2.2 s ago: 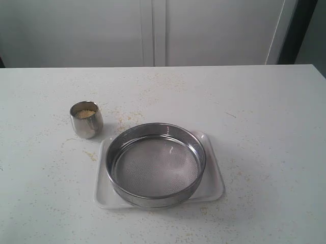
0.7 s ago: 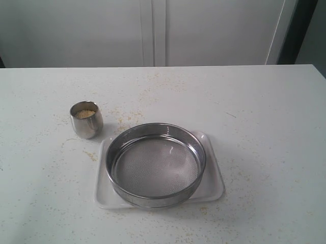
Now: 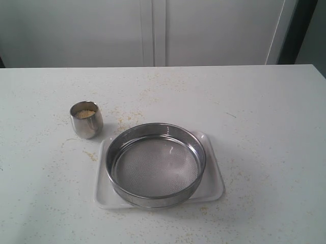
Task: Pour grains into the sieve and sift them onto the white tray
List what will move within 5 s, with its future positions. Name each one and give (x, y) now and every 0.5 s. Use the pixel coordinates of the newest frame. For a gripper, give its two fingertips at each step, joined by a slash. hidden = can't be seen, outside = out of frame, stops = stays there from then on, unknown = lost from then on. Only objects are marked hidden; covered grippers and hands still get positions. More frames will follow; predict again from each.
robot's left gripper: outside outside outside outside outside (37, 149)/(39, 149) (49, 141)/(50, 141) (50, 127)/(77, 138) (53, 124)/(84, 133) (62, 121)/(90, 127) (83, 112)/(109, 121)

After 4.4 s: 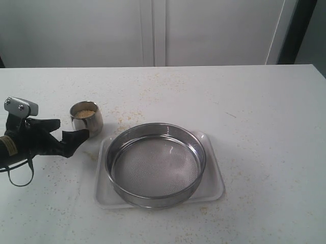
small steel cup: (87, 119) (87, 119) (87, 119) (87, 119) (86, 118) (86, 117) (85, 116) (84, 116) (86, 117) (79, 113) (70, 106)
yellow and white grains: (86, 117) (86, 117) (86, 117) (86, 116) (85, 115) (85, 114) (84, 114) (83, 114) (85, 115) (78, 111) (69, 104)
robot's left gripper: (61, 123)/(90, 129) (82, 116)/(108, 124) (80, 104)/(107, 113) (79, 115)/(106, 123) (81, 109)/(108, 118) (82, 112)/(109, 120) (85, 112)/(106, 119) (85, 112)/(106, 119) (89, 114)/(110, 122) (75, 110)/(96, 116) (72, 102)/(94, 111)

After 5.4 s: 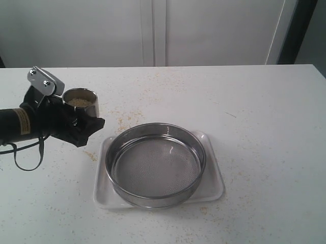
small steel cup: (81, 108) (98, 114) (106, 115) (112, 116) (118, 117) (124, 114) (138, 115) (132, 120) (131, 121) (143, 124) (134, 123)
yellow and white grains: (80, 106) (98, 112) (107, 114) (116, 117) (124, 120) (130, 118) (144, 120) (138, 128) (137, 131) (152, 144) (151, 165)
robot's left gripper: (83, 106)/(107, 119) (98, 109)/(122, 130) (105, 106)/(125, 135) (110, 101)/(125, 134) (122, 102)/(128, 140) (129, 96)/(132, 134) (146, 93)/(142, 131) (142, 103)/(133, 139) (133, 106)/(123, 142) (153, 102)/(140, 138) (136, 103)/(120, 136)

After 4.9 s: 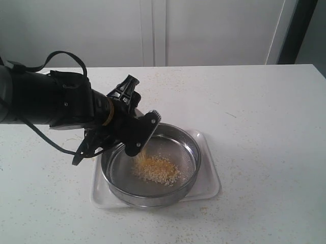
small steel cup: (134, 123) (135, 124) (135, 125) (133, 123) (129, 119) (127, 116) (132, 120) (137, 123) (141, 123) (142, 116) (141, 119)
yellow and white grains: (152, 165) (149, 166) (147, 167) (146, 167) stops
robot's left gripper: (138, 102)/(123, 136) (130, 103)/(113, 136) (134, 101)/(116, 134) (135, 100)/(114, 130) (141, 98)/(117, 126) (150, 90)/(120, 112) (163, 92)/(131, 112) (161, 91)/(129, 111) (155, 93)/(126, 118) (159, 87)/(128, 109) (164, 92)/(133, 115)

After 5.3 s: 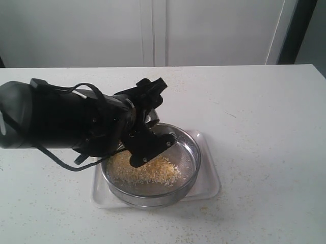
small steel cup: (140, 122) (129, 119) (131, 115) (133, 110) (120, 96) (88, 69) (65, 78) (73, 99) (75, 111) (76, 114) (77, 115)
robot's left gripper: (154, 94)/(127, 122) (138, 94)/(112, 124) (134, 94)/(115, 128) (128, 92)/(127, 131) (117, 80)/(138, 113) (84, 70)/(114, 82) (66, 82)/(93, 89) (76, 98)/(101, 104) (72, 112)/(98, 115) (74, 114)/(99, 117) (74, 114)/(101, 118)

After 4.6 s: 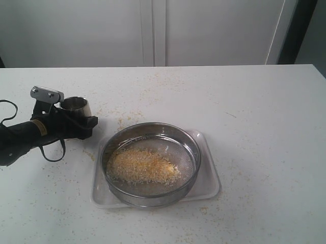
robot's left gripper: (75, 114)/(99, 117) (73, 114)/(102, 118) (72, 114)/(102, 119) (67, 92)/(100, 99) (59, 68)/(93, 76) (69, 74)/(70, 74) (38, 82)/(39, 82) (1, 79)/(2, 81) outside outside outside

